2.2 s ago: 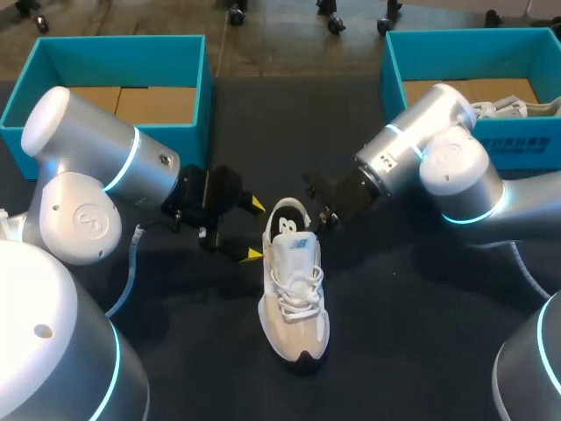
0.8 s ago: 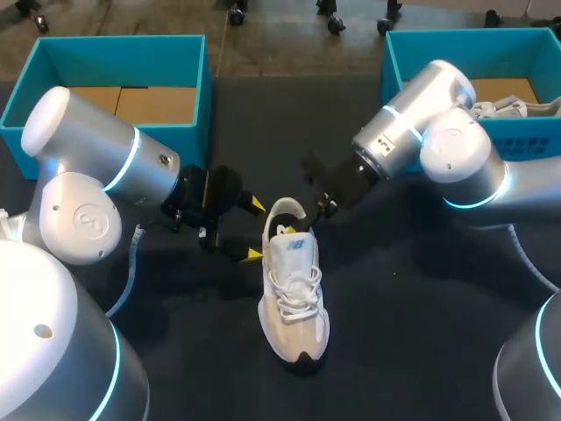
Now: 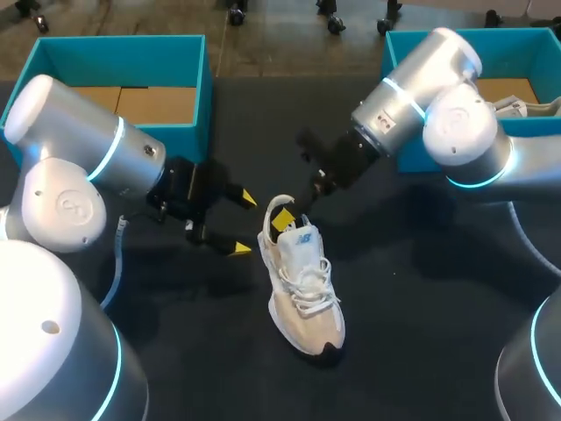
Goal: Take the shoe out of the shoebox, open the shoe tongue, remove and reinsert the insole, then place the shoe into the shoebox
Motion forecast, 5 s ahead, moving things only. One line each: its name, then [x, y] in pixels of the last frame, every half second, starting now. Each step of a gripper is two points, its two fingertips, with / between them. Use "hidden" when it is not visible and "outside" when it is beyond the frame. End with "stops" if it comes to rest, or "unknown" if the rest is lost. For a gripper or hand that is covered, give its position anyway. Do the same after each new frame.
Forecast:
robot's left gripper: [252, 209]/[248, 249] [240, 199]/[233, 239] [210, 179]/[200, 219] [186, 166]/[171, 207] [168, 144]/[155, 185] stops
robot's right gripper: [277, 230]/[285, 224] [274, 216]/[285, 209] [281, 203]/[297, 200] [296, 214]/[299, 214] [293, 215]/[293, 215] [297, 214]/[297, 214] [283, 227]/[283, 227] [283, 236]/[283, 236] [291, 247]/[291, 247] [301, 255]/[301, 255] [298, 246]/[298, 246]

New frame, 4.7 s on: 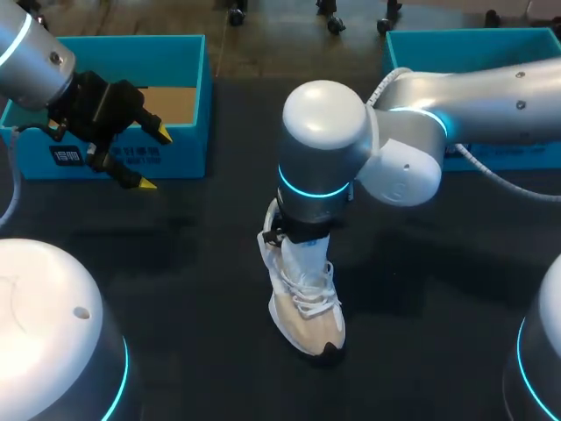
robot's right gripper: [300, 258]/[300, 258] [295, 236]/[295, 236] [292, 240]/[292, 240] [290, 238]/[290, 238] [294, 246]/[294, 246] [285, 251]/[311, 246] [277, 253]/[322, 244] [273, 250]/[320, 241] [279, 257]/[315, 251] [297, 250]/[307, 249] [297, 251]/[311, 248]

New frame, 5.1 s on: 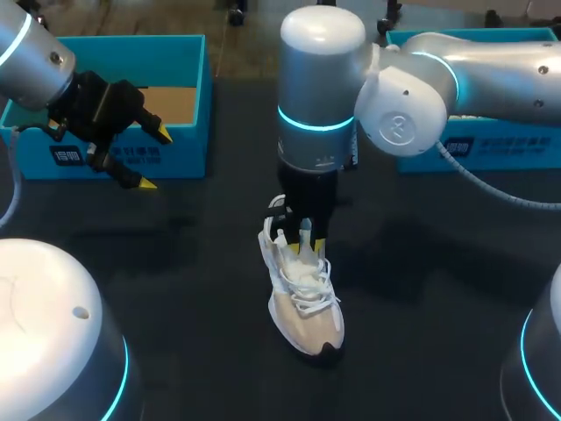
white and beige sneaker: [302, 281] [302, 281] [302, 281] [302, 281] [302, 281] [302, 281] [302, 281] [302, 281] [269, 259] [284, 218] [322, 166]
robot's right gripper: [297, 252]/[311, 250] [287, 236]/[305, 229] [276, 228]/[310, 201] [275, 220]/[296, 186] [290, 216]/[289, 179] [285, 220]/[278, 184] [287, 227]/[280, 192] [283, 220]/[281, 204] [273, 207]/[274, 203] [285, 165]/[285, 161] [324, 113]/[323, 108]

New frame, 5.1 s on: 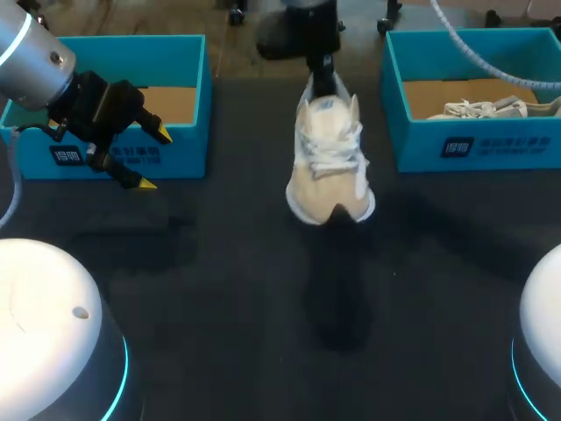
white and beige sneaker: [330, 155] [342, 158] [396, 130] [449, 103] [480, 87] [495, 79] [511, 71] [531, 63] [545, 54] [533, 41] [510, 37]
robot's right gripper: [328, 101]/[328, 97] [342, 89]/[342, 84] [352, 81]/[352, 76] [412, 44]/[411, 39] [467, 19]/[465, 15] [472, 12]/[470, 8] [478, 15]/[476, 10] [504, 14]/[503, 10] [529, 3]/outside outside outside

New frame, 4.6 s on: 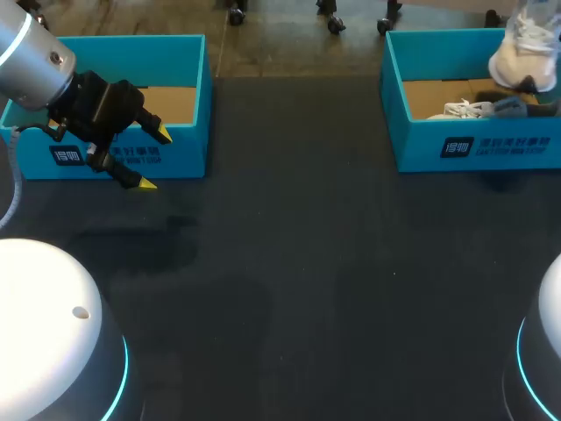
white and beige sneaker: [529, 39] [505, 36] [496, 29] [489, 18] [489, 18] [484, 35] [478, 55] [475, 66] [474, 74] [473, 81] [474, 81]
robot's right gripper: outside outside outside outside outside [559, 21]/outside [547, 44]/[552, 43] [543, 59]/[548, 57] [540, 67]/[544, 66] [539, 74]/[544, 73] [534, 79]/[549, 76]

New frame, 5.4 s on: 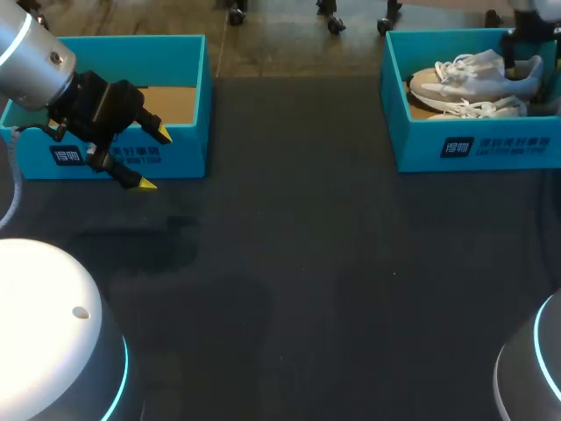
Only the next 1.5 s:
robot's left gripper: [166, 145]/[153, 187] [166, 145]/[153, 187] [163, 131]/[156, 172] [160, 108]/[174, 146]
robot's right gripper: [517, 75]/[556, 67] [509, 63]/[551, 56] [507, 60]/[550, 56] [504, 67]/[548, 64]

